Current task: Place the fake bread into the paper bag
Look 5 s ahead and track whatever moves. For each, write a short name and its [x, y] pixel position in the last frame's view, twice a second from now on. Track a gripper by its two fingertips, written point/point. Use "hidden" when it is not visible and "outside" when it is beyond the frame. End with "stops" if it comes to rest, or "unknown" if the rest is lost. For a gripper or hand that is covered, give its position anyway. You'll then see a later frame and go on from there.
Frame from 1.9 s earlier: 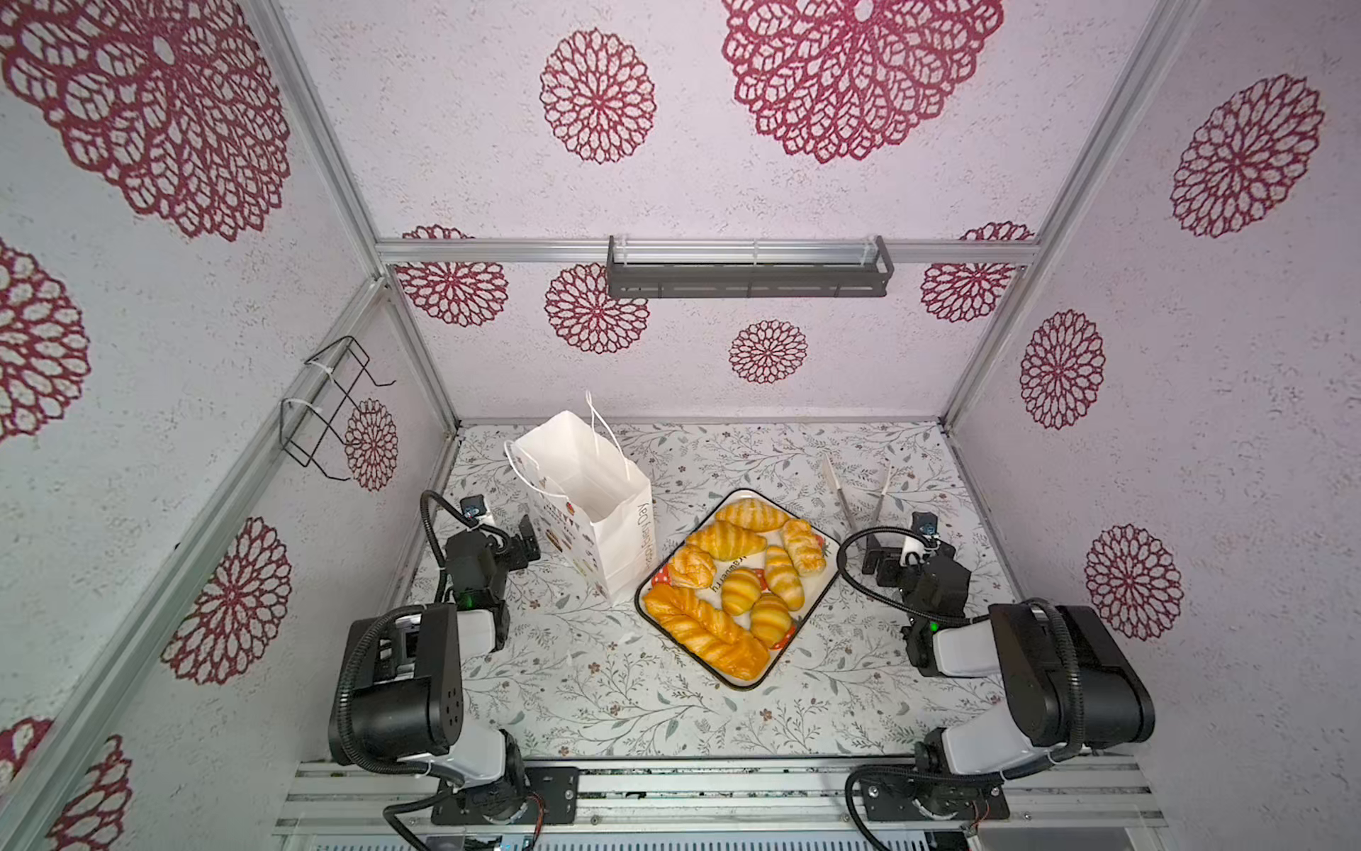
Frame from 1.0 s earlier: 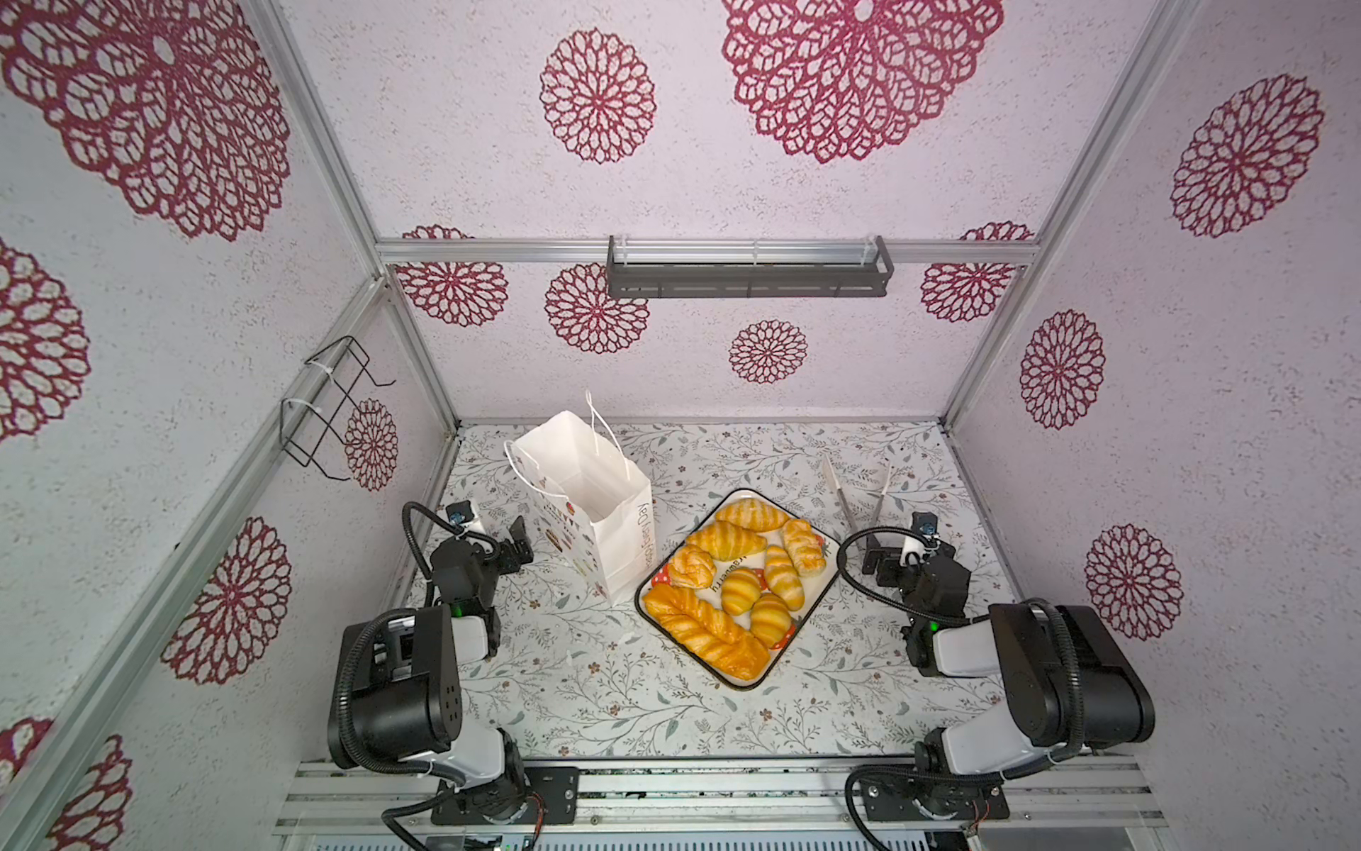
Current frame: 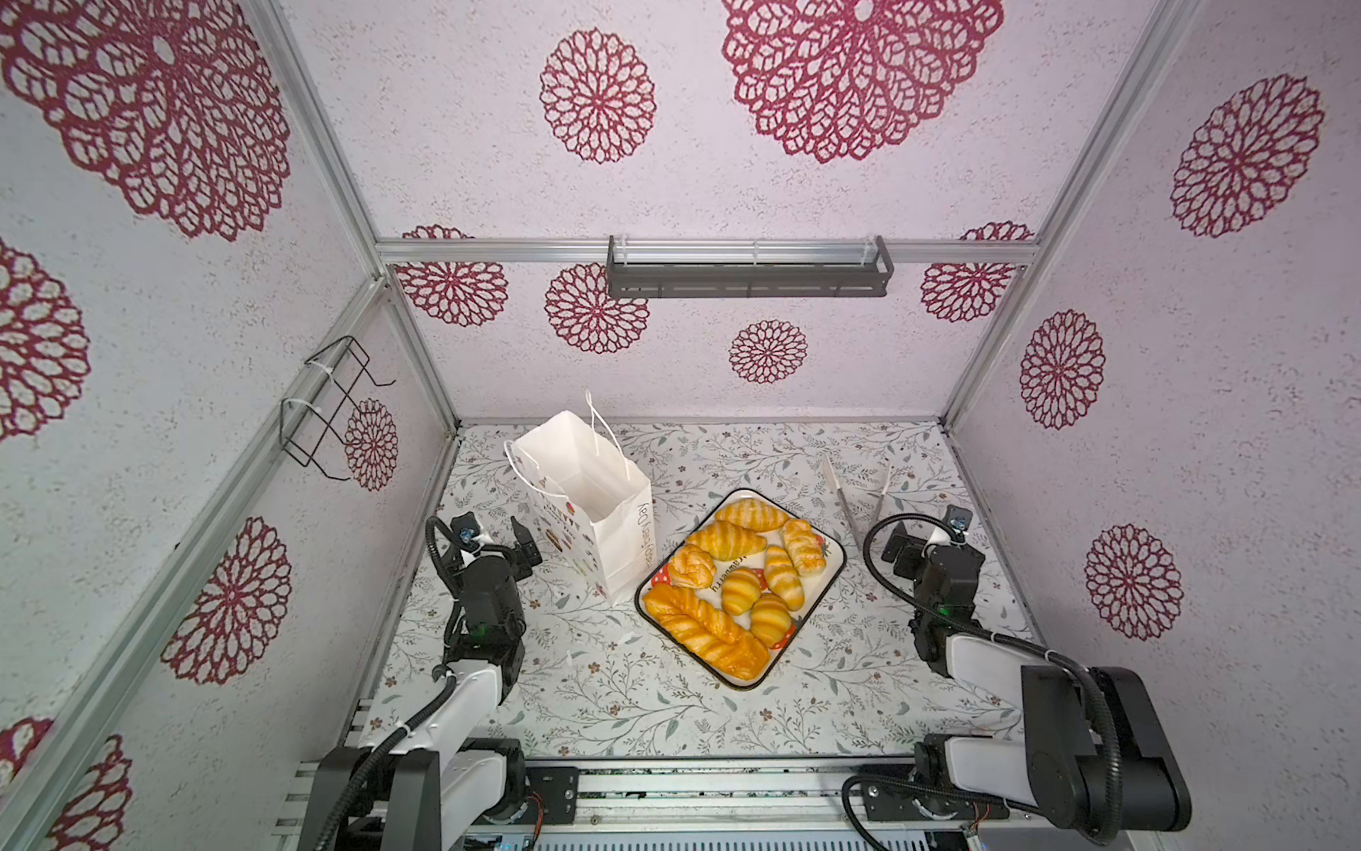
robot's left gripper: [456, 544]/[512, 521] [431, 559]/[486, 521] [455, 587]/[509, 548] [481, 544]/[537, 513] [516, 493]/[561, 472] [526, 480]/[530, 477] [519, 472]/[521, 471] stops
robot's right gripper: [900, 524]/[958, 541] [932, 496]/[984, 530] [912, 508]/[968, 535] [894, 513]/[949, 536] [892, 514]/[949, 535] [887, 523]/[944, 543] [883, 530]/[940, 549] [865, 512]/[917, 529] [851, 507]/[901, 520] [840, 512]/[888, 522] [837, 510]/[884, 518]

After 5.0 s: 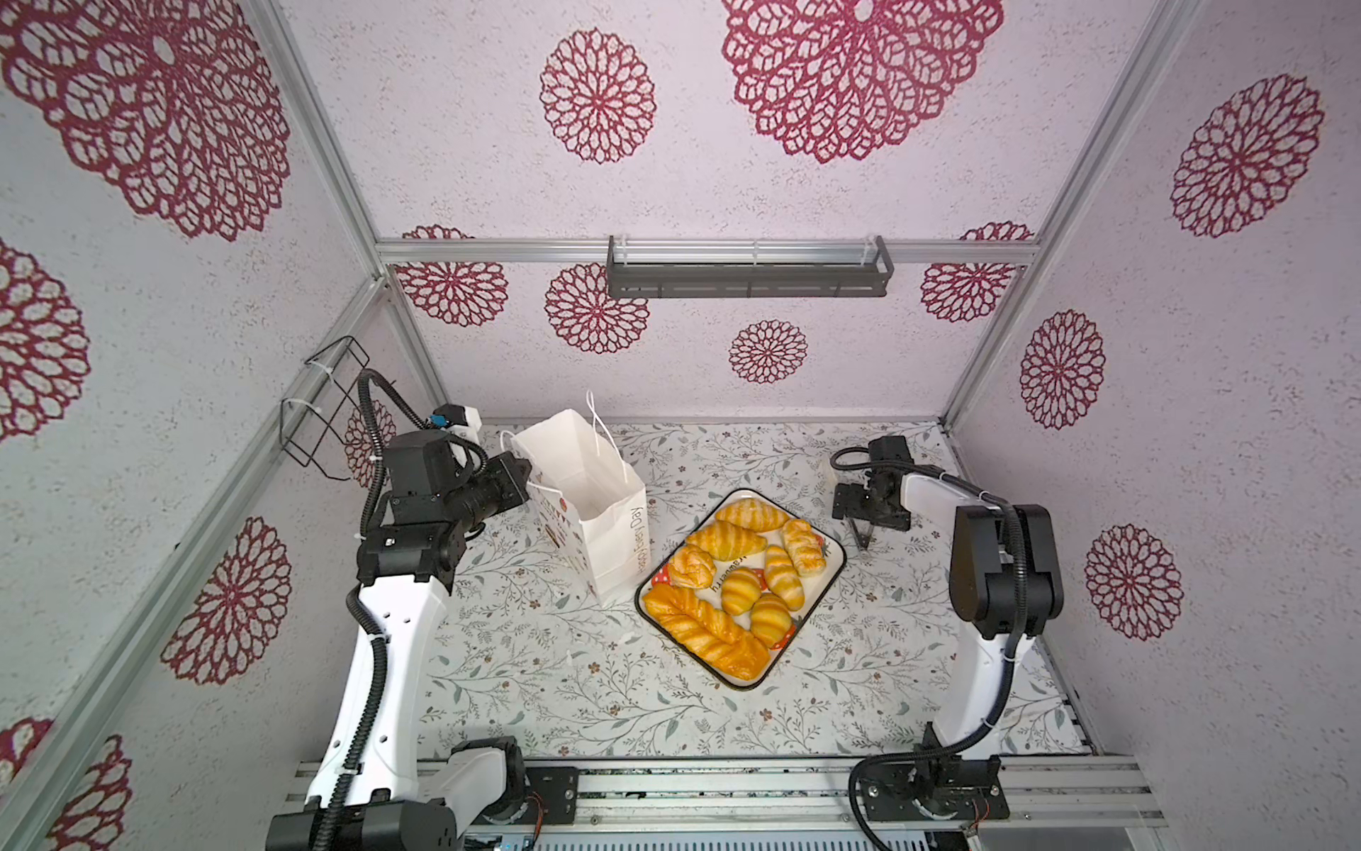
tongs with white slotted tips: [859, 504] [859, 504] [859, 504] [862, 504] [865, 506] [870, 496] [860, 509] [846, 533] [839, 546] [838, 550] [835, 562]
robot's left gripper: [527, 465]/[528, 465] [527, 466]/[528, 465] [527, 464]/[529, 463] [529, 464]/[530, 463] [529, 457]/[530, 456] [530, 457]/[532, 456] [519, 455]/[520, 454] [505, 466]/[511, 463] [500, 485]/[533, 469] [525, 499]/[558, 485] [530, 498]/[550, 490]
robot's right gripper: [837, 510]/[885, 518] [837, 515]/[882, 521] [840, 513]/[879, 519] [845, 514]/[875, 518] [851, 519]/[878, 523] [858, 506]/[882, 510] [842, 516]/[867, 517] [833, 533]/[858, 533] [828, 564]/[854, 563] [828, 566]/[854, 565] [825, 579]/[851, 578]

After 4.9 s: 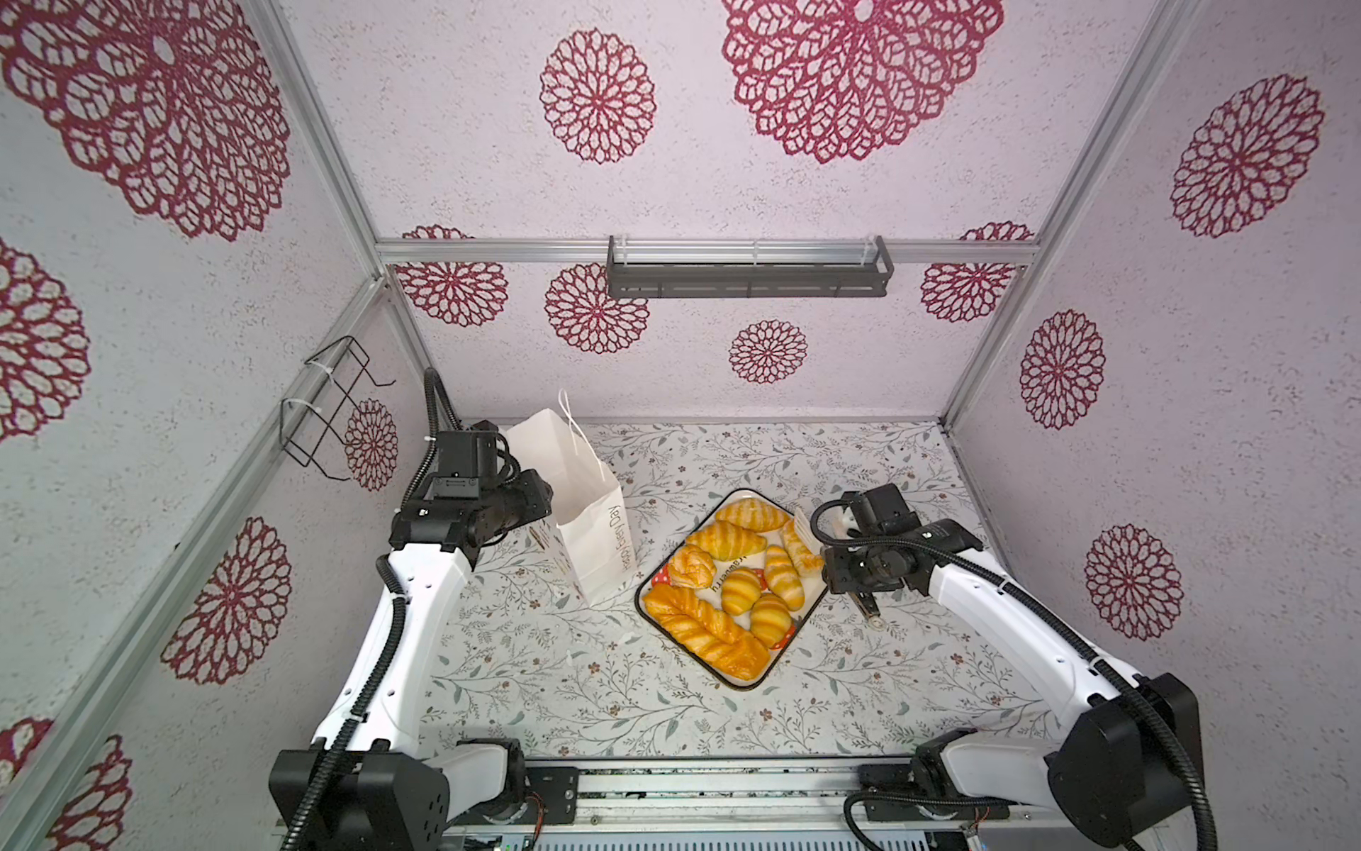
tongs with white slotted tips: [836, 562] [834, 565] [829, 566] [828, 570] [826, 573] [825, 574] [827, 567] [828, 549] [829, 532] [794, 505] [745, 491]
plump bread roll: [804, 547] [804, 547] [804, 547] [805, 547] [807, 547] [808, 546] [807, 540] [803, 516] [800, 491] [752, 462] [689, 446]
robot's left gripper: [529, 499]/[550, 491] [541, 487]/[553, 483] [544, 479]/[561, 474] [528, 479]/[554, 471] [520, 476]/[545, 468] [523, 475]/[541, 470] [527, 474]/[537, 471] stops
robot's right gripper: [826, 577]/[852, 576] [824, 579]/[849, 578] [822, 582]/[847, 581] [819, 585]/[846, 584] [814, 589]/[842, 587] [815, 588]/[841, 586] [819, 585]/[838, 584] [829, 579]/[842, 578] [821, 545]/[834, 545] [786, 519]/[799, 517] [733, 505]/[745, 501]

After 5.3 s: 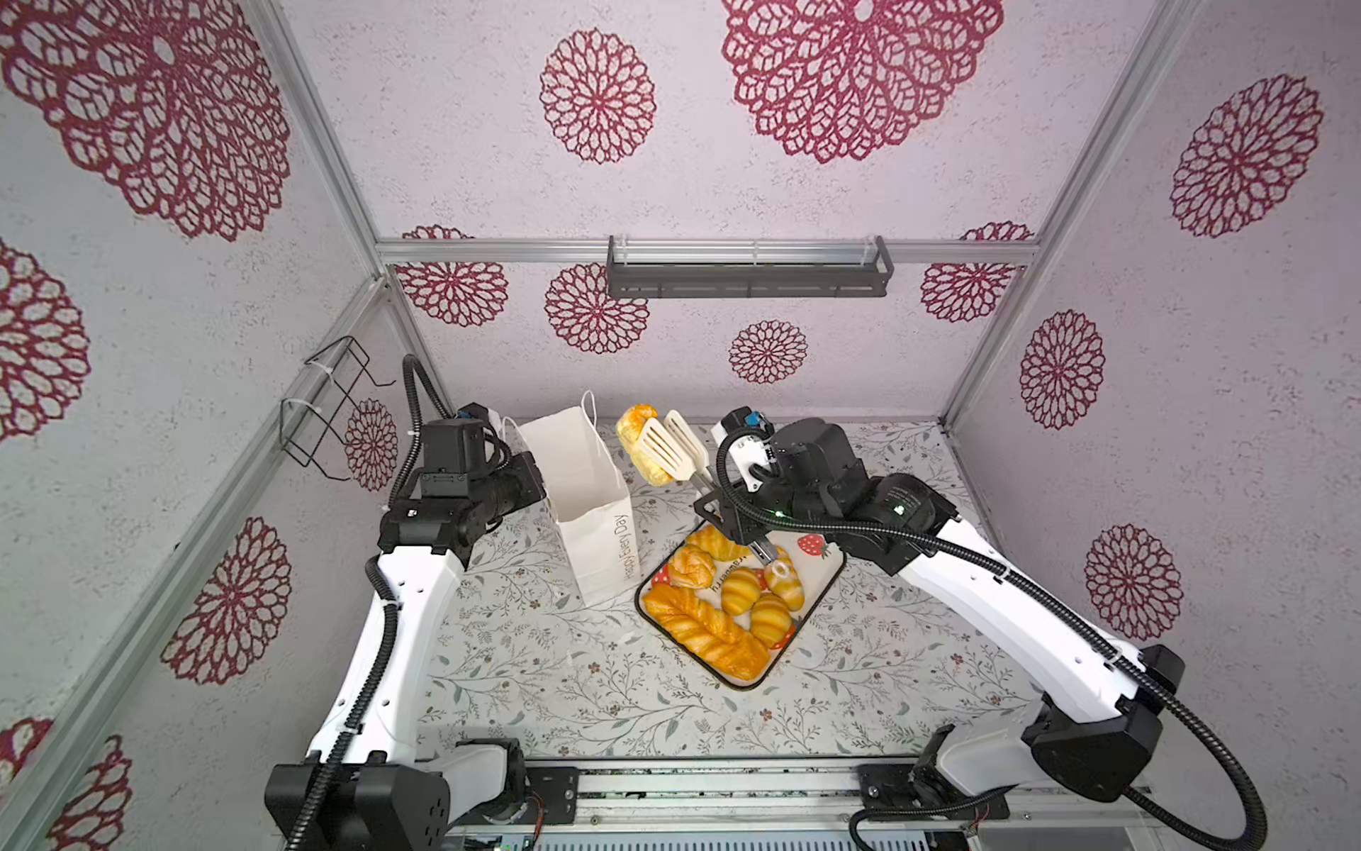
tongs with white slotted tips: [708, 487] [657, 494] [651, 492] [644, 490] [640, 490] [640, 494] [658, 476] [694, 469] [729, 462] [765, 486] [793, 504]
plump bread roll: [644, 443] [585, 453] [582, 456] [580, 458] [578, 460] hidden hidden hidden hidden hidden hidden
robot's right gripper: [698, 506]/[709, 501] [649, 515]/[660, 508] [628, 522]/[639, 516] [634, 510]/[644, 504] [633, 511]/[647, 504] [629, 513]/[650, 502] [633, 493]/[652, 483] [647, 488]/[667, 476] [715, 482]/[736, 474] [753, 510]/[775, 506] [777, 519]/[800, 519]

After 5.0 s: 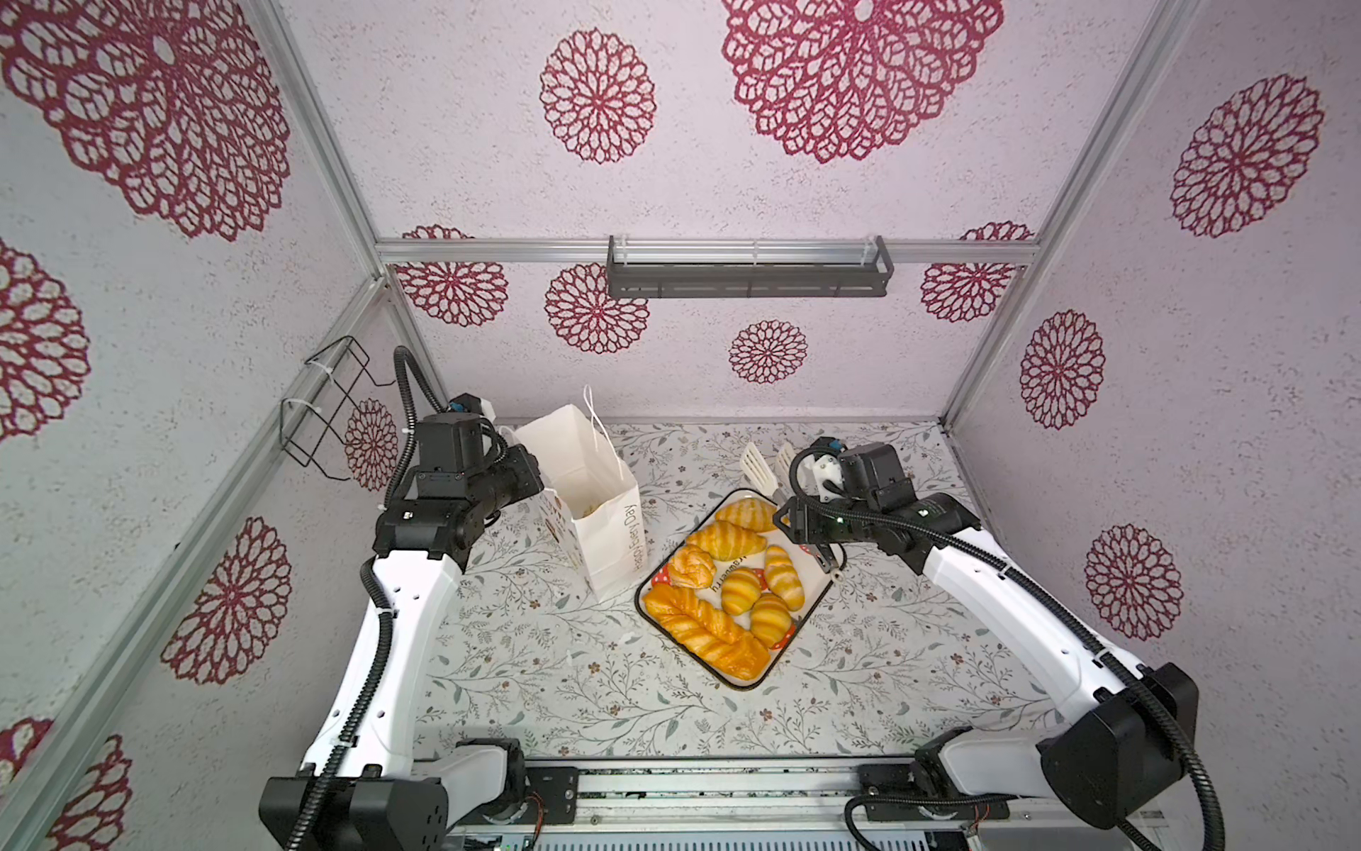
tongs with white slotted tips: [793, 504] [810, 516] [819, 539] [820, 571] [815, 591] [812, 599] [811, 601] [811, 603] [812, 601] [814, 592] [811, 570]
striped oblong bread roll: [783, 577] [783, 577] [783, 577] [783, 577] [783, 577] [783, 577] [784, 577] [784, 577] [786, 573] [789, 561] [783, 533]
robot's right gripper: [777, 519]/[800, 519] [795, 529]/[817, 532] [803, 559]/[825, 563] [808, 585]/[832, 590] [798, 609]/[824, 613] [799, 612]/[826, 615] [797, 617]/[823, 619] [794, 623]/[818, 624] [803, 621]/[818, 621] [807, 610]/[821, 611] [802, 584]/[816, 585]

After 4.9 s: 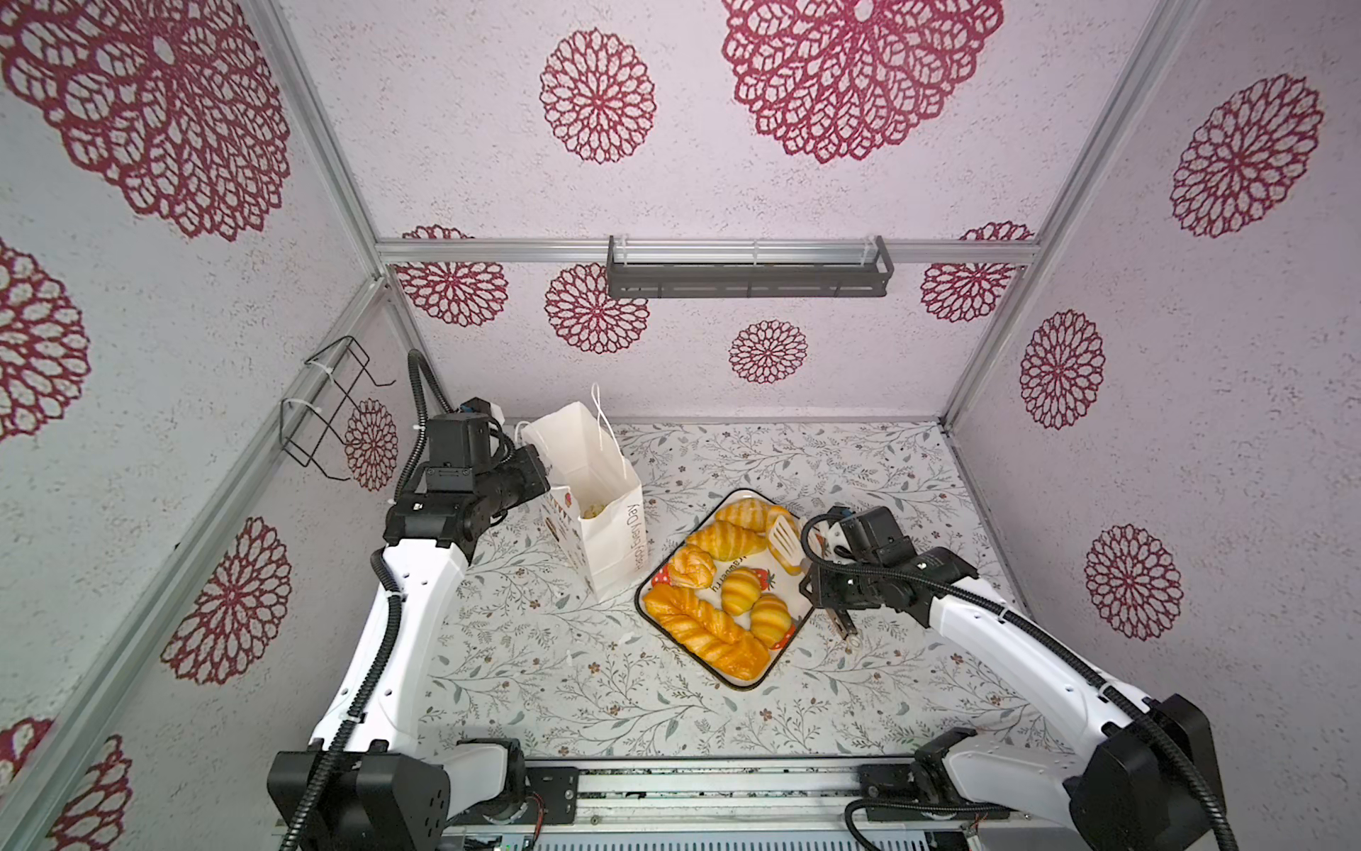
tongs with white slotted tips: [814, 577] [797, 545] [754, 516] [711, 501] [677, 496] [654, 496] [645, 495] [647, 494] [667, 492] [722, 496] [766, 506]
striped oblong bread roll: [787, 540] [766, 504] [715, 472] [666, 458] [627, 454] [598, 455] hidden hidden hidden hidden hidden
robot's right gripper: [803, 589]/[817, 590] [786, 562]/[799, 561] [746, 533]/[758, 531] [705, 519]/[717, 515] [668, 510]/[680, 503] [638, 504]/[650, 497] [645, 513]/[659, 505] [642, 513]/[664, 500] [649, 510]/[670, 498] [708, 511]/[731, 501] [759, 554]/[781, 547]

